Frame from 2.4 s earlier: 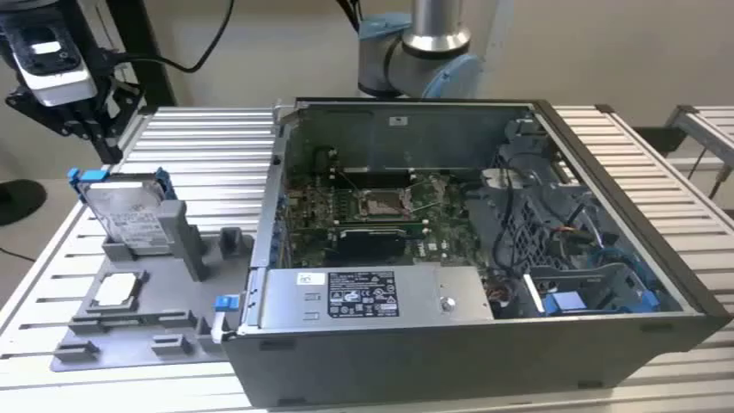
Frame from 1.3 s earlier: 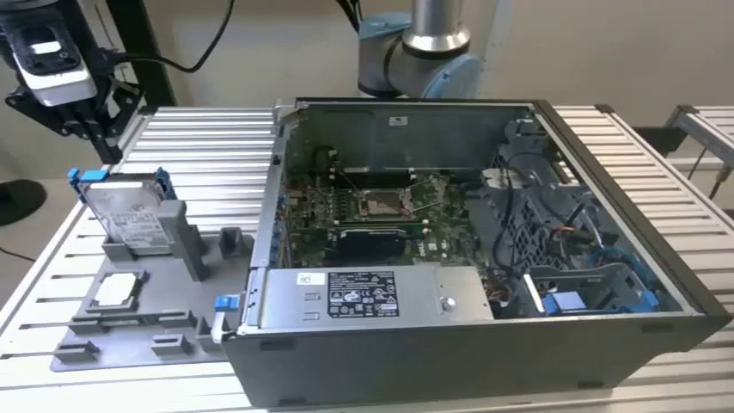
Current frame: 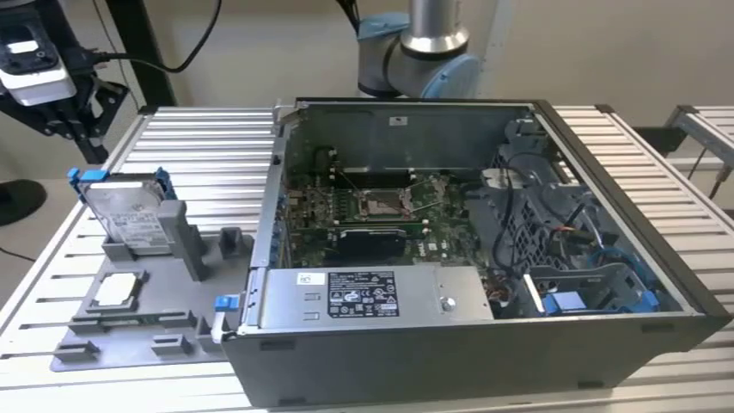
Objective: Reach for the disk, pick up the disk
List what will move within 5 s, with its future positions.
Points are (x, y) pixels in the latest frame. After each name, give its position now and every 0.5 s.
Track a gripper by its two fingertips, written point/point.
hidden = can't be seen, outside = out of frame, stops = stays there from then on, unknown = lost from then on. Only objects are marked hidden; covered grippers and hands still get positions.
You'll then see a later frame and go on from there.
black two-finger gripper: (95, 162)/(104, 159) (92, 162)/(101, 159) (88, 162)/(97, 159) (85, 162)/(94, 159) (81, 162)/(91, 159) stops

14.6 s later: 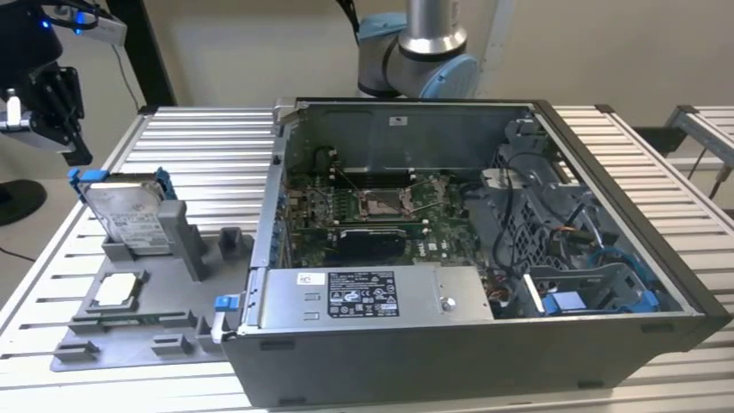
black two-finger gripper: (79, 164)/(84, 158) (75, 170)/(86, 154) (69, 175)/(87, 144) (64, 178)/(88, 137) (64, 178)/(88, 137) (65, 180)/(90, 138) (66, 182)/(92, 140) (67, 185)/(93, 143) (69, 188)/(96, 145) (71, 191)/(99, 148) (73, 195)/(102, 152)

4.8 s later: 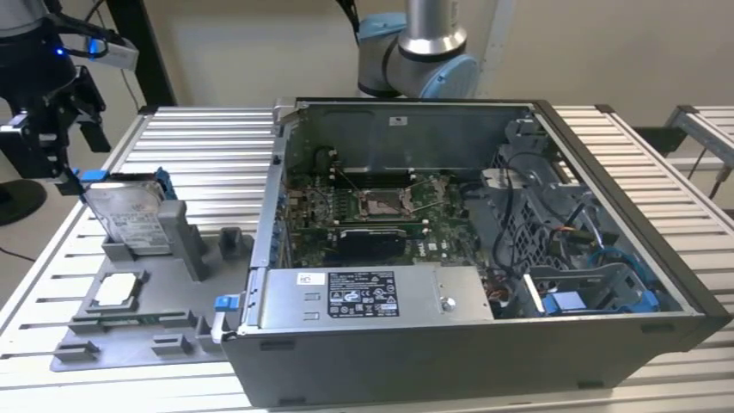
black two-finger gripper: (72, 194)/(101, 150) (75, 197)/(103, 154) (77, 201)/(105, 157) (80, 204)/(108, 161) (83, 208)/(110, 164) (85, 210)/(112, 166) (87, 212)/(113, 169) (89, 214)/(115, 171) (91, 217)/(117, 174) (93, 219)/(119, 176) (95, 221)/(120, 179)

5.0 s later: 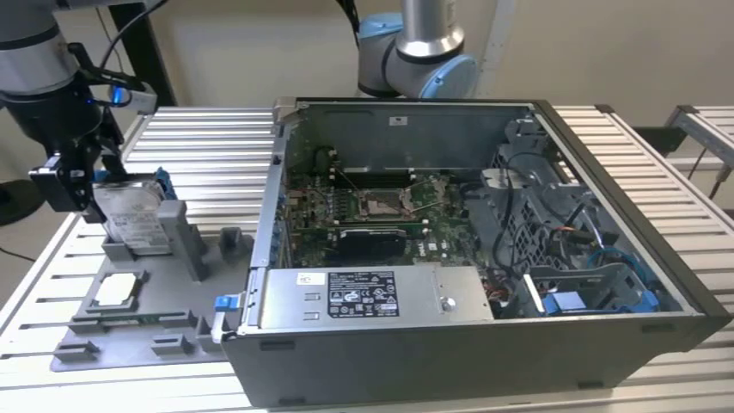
black two-finger gripper: (95, 221)/(120, 179) (96, 223)/(121, 180) (97, 224)/(122, 182) (98, 226)/(123, 183) (100, 224)/(121, 187) (103, 223)/(120, 190) (105, 221)/(118, 194) (108, 218)/(116, 200) stops

